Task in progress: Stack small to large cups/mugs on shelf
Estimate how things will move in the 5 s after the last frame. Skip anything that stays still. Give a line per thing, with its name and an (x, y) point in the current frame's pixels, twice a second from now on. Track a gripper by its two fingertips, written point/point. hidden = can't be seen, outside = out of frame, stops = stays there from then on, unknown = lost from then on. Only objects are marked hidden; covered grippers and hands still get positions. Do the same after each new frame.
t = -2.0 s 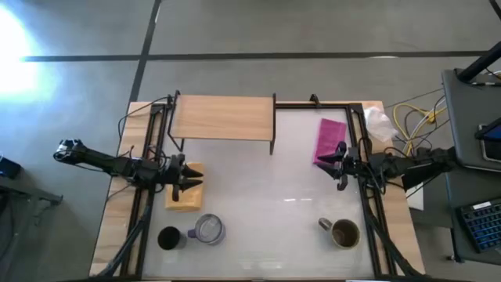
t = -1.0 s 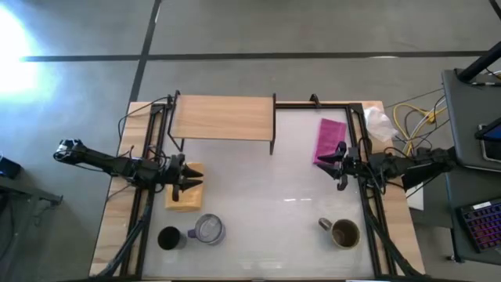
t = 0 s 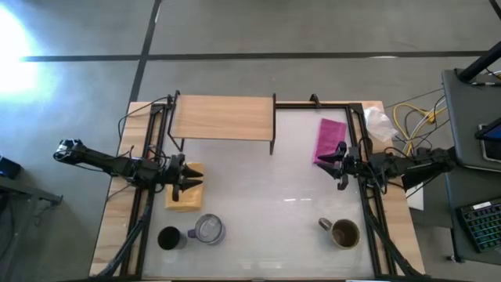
robot's left gripper: (202, 177)/(202, 182) (202, 177)/(202, 182) (202, 177)/(202, 182) (202, 177)/(202, 182) (202, 177)/(202, 182) (202, 177)/(202, 182) (202, 177)/(202, 182) (203, 177)/(202, 182) (197, 156)/(196, 160) (184, 137)/(183, 139) (191, 144)/(191, 149)
robot's right gripper: (317, 163)/(317, 158) (323, 155)/(320, 156) (371, 123)/(366, 118) (340, 109)/(340, 101) (341, 149)/(345, 143) (352, 196)/(357, 191) (356, 201)/(362, 198) (322, 167)/(326, 162) (316, 150)/(320, 145) (316, 139)/(320, 136) (318, 135)/(322, 131)

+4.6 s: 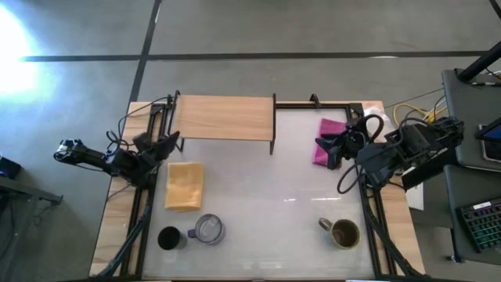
tall black cup: (171, 238) (171, 238) (171, 238) (171, 238) (171, 238) (171, 238) (172, 235) (177, 210) (186, 144) (186, 109) (182, 108)
robot's left gripper: (182, 135)/(180, 137) (191, 146)/(193, 151) (180, 177)/(180, 185) (157, 216)/(157, 223) (163, 230)/(164, 238) (169, 226)/(170, 233) (168, 225)/(169, 229) (170, 199)/(170, 199) (179, 131)/(179, 131) (177, 99)/(177, 99) (173, 98)/(173, 98)
robot's right gripper: (315, 139)/(320, 135) (318, 133)/(323, 130) (320, 134)/(325, 130) (321, 130)/(326, 126) (322, 127)/(328, 123) (323, 128)/(328, 124) (323, 128)/(328, 124) (323, 130)/(328, 126) (309, 150)/(315, 147) (294, 152)/(299, 149) (293, 152)/(298, 149)

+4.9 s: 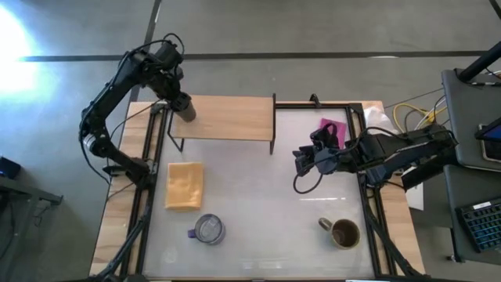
robot's left gripper: (175, 99)/(175, 99) (173, 101)/(173, 101) (171, 103)/(171, 103) (169, 102)/(172, 104) (171, 100)/(176, 103) (175, 95)/(179, 98) (179, 93)/(184, 95) (180, 91)/(185, 94) (176, 90)/(180, 93) (178, 94)/(182, 96) (167, 88)/(172, 90)

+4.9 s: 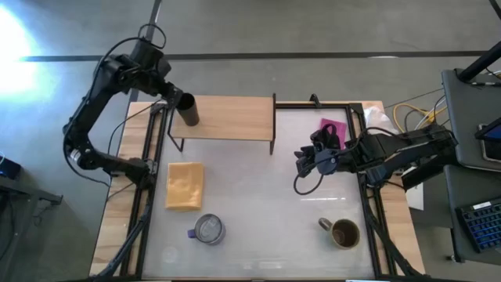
robot's left gripper: (169, 88)/(174, 91) (168, 105)/(171, 109) (189, 164)/(189, 169) (181, 215)/(182, 222) (181, 232)/(183, 240) (184, 233)/(186, 244) (183, 222)/(186, 233) (184, 204)/(187, 214) (185, 187)/(188, 197) stops
robot's right gripper: (295, 152)/(300, 149) (297, 148)/(302, 144) (297, 144)/(302, 141) (297, 144)/(302, 141) (296, 145)/(302, 141) (296, 147)/(301, 143) (304, 153)/(309, 148) (333, 178)/(339, 174) (344, 207)/(351, 206) (330, 217)/(336, 213) (327, 226)/(332, 220)

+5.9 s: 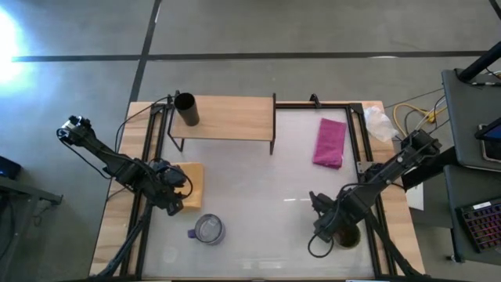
olive ceramic mug: (343, 233) (344, 232) (342, 228) (324, 207) (301, 186) (277, 166) (272, 170) (265, 176) (264, 179) (262, 182) (261, 182)
robot's right gripper: (326, 225)/(330, 219) (325, 224)/(328, 220) (325, 221)/(326, 219) (309, 202)/(310, 200) (279, 164)/(280, 162) (259, 160)/(260, 158) (257, 173)/(257, 171) (246, 177)/(246, 174) (247, 179)/(248, 177) (246, 181)/(246, 178) (243, 183)/(244, 177)

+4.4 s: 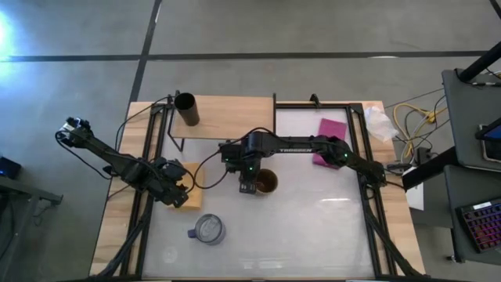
olive ceramic mug: (262, 182) (261, 182) (260, 182) (259, 183) (259, 183) (259, 183) (259, 181) (255, 172) (245, 157) (236, 141) (223, 125)
robot's left gripper: (183, 180)/(188, 188) (183, 180)/(188, 188) (189, 178)/(193, 187) (215, 168)/(219, 176) (238, 173)/(240, 183) (244, 177)/(244, 183) (244, 180)/(244, 183) (241, 174)/(242, 176) (227, 168)/(228, 170) (222, 150)/(223, 152) (212, 136)/(213, 137)
robot's right gripper: (246, 181)/(246, 178) (244, 183)/(245, 177) (236, 173)/(237, 164) (252, 137)/(256, 129) (285, 122)/(289, 114) (291, 121)/(295, 113) (291, 119)/(296, 112) (293, 120)/(297, 112) (296, 116)/(300, 108) stops

